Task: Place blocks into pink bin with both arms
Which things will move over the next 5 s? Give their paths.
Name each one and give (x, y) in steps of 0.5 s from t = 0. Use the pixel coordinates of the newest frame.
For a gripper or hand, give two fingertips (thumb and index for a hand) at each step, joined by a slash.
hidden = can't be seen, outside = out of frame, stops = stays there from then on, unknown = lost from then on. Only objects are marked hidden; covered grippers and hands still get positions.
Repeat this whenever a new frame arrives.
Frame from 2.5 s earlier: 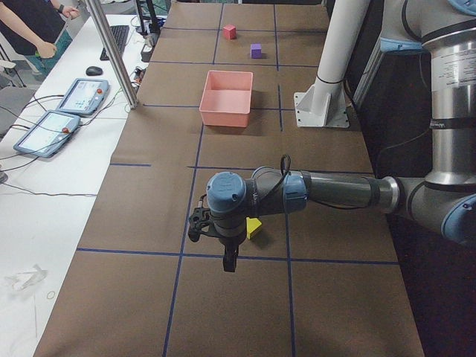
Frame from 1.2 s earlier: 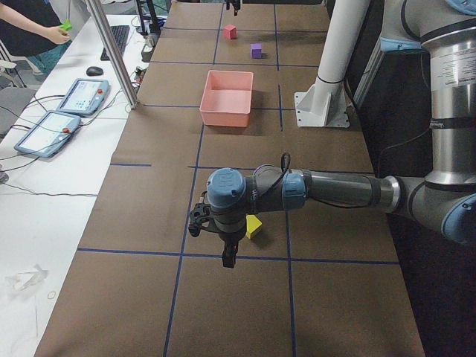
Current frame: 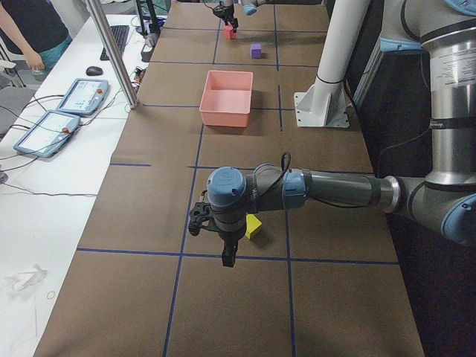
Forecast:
red block: (230, 32) (229, 32) (228, 32) (228, 38) (231, 57) (232, 68) (233, 79) (230, 94) (229, 99) stops
hand on the left: (43, 64)/(39, 71) (45, 62)/(42, 69) (48, 60)/(44, 67) (49, 59)/(46, 65) (47, 58)/(45, 65) (41, 61)/(39, 68) (35, 69)/(33, 76) (25, 88)/(24, 94) (25, 93)/(23, 100) (29, 92)/(27, 99) (34, 91)/(31, 98)
robot's left gripper: (231, 262)/(237, 234) (231, 262)/(237, 234) (231, 261)/(237, 233) (231, 258)/(237, 231) (220, 249)/(229, 223) (204, 236)/(218, 213) (201, 207)/(216, 188) (212, 188)/(224, 172) (215, 189)/(225, 173) (214, 189)/(225, 174) (217, 192)/(226, 179)
robot's right gripper: (235, 32)/(228, 27) (233, 34)/(227, 30) (229, 33)/(225, 29) (226, 36)/(226, 32) (228, 59)/(231, 54) (230, 76)/(234, 70) (230, 75)/(236, 66) (227, 58)/(230, 50) (227, 51)/(228, 43) stops

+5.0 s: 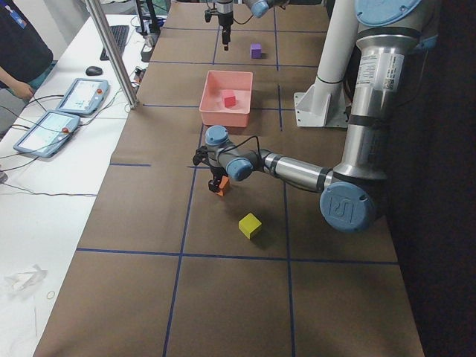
purple block: (256, 51) (256, 51) (256, 51) hidden hidden hidden hidden hidden hidden hidden (245, 50)
orange block: (220, 185) (215, 157) (211, 130) (221, 111) (234, 105) (240, 113) (240, 113) (240, 113) (240, 113) hidden hidden
robot's left gripper: (217, 192)/(226, 179) (215, 183)/(221, 174) (207, 142)/(211, 133) (221, 104)/(222, 96) (234, 97)/(233, 85) (236, 104)/(236, 91) (236, 107)/(236, 93) (236, 107)/(236, 94) (232, 109)/(233, 96) (214, 124)/(221, 111) (215, 155)/(225, 140)
robot's right gripper: (226, 50)/(228, 42) (224, 45)/(225, 37) (228, 37)/(226, 28) (237, 32)/(232, 25) (244, 31)/(240, 24) (248, 39)/(247, 32) (251, 47)/(250, 39) (255, 52)/(253, 44) (256, 54)/(255, 47) (256, 53)/(255, 48) (247, 53)/(248, 48)

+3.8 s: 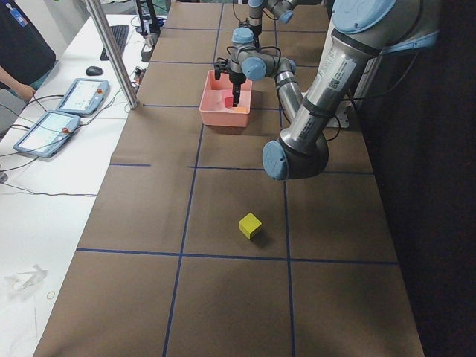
purple block: hidden hidden hidden (244, 55) (243, 71) (242, 87) (241, 91) stops
robot's left gripper: (235, 107)/(235, 94) (220, 117)/(225, 104) (211, 144)/(221, 130) (226, 180)/(237, 164) (237, 208)/(249, 190) (242, 221)/(254, 203) (241, 232)/(253, 215) (241, 233)/(253, 215) (244, 233)/(255, 215) (248, 234)/(259, 217) (244, 234)/(255, 218)
robot's right gripper: (256, 54)/(255, 46) (256, 54)/(255, 48) (251, 52)/(251, 47) (242, 54)/(244, 49) (238, 67)/(242, 61) (239, 71)/(244, 62) (241, 69)/(246, 59) stops

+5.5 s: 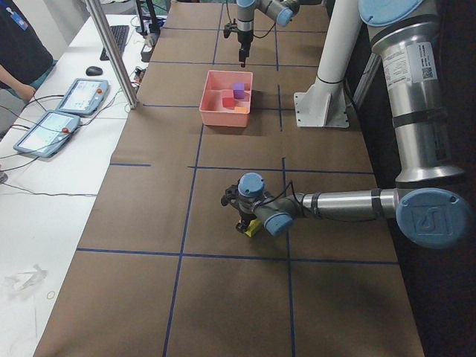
yellow block: (250, 225) (234, 179) (217, 132) (223, 94) (220, 93) (215, 105) stops
robot's left gripper: (245, 225)/(252, 214) (229, 191)/(235, 181) (212, 130)/(217, 121) (222, 92)/(223, 84) (226, 86)/(226, 74) (228, 96)/(229, 83) (212, 119)/(220, 106) (188, 160)/(202, 145) (212, 228)/(221, 204) (229, 251)/(236, 225) (232, 255)/(238, 228)
robot's right gripper: (240, 63)/(243, 53) (233, 49)/(234, 40) (232, 33)/(229, 24) (240, 15)/(235, 8) (245, 11)/(240, 4) (250, 8)/(244, 1) outside outside stops

